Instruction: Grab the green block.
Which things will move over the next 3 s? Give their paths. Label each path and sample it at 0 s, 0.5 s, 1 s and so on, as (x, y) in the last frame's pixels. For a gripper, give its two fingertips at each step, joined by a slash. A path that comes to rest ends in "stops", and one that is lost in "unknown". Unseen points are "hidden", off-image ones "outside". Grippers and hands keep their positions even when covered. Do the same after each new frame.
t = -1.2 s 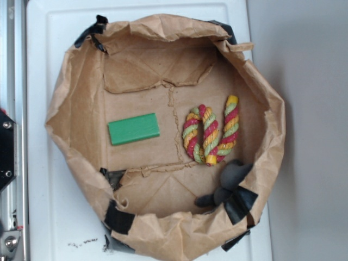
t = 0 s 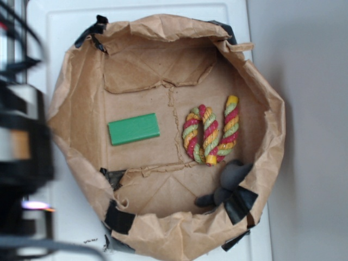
green block: (134, 129) (134, 129) (134, 129) (133, 129) (128, 130) (124, 131) (121, 132)
robot gripper: outside (154, 94)/(150, 146) (162, 90)/(160, 140) (154, 96)/(154, 140) (148, 101)/(149, 141) (142, 105)/(144, 141) (139, 108)/(141, 141)

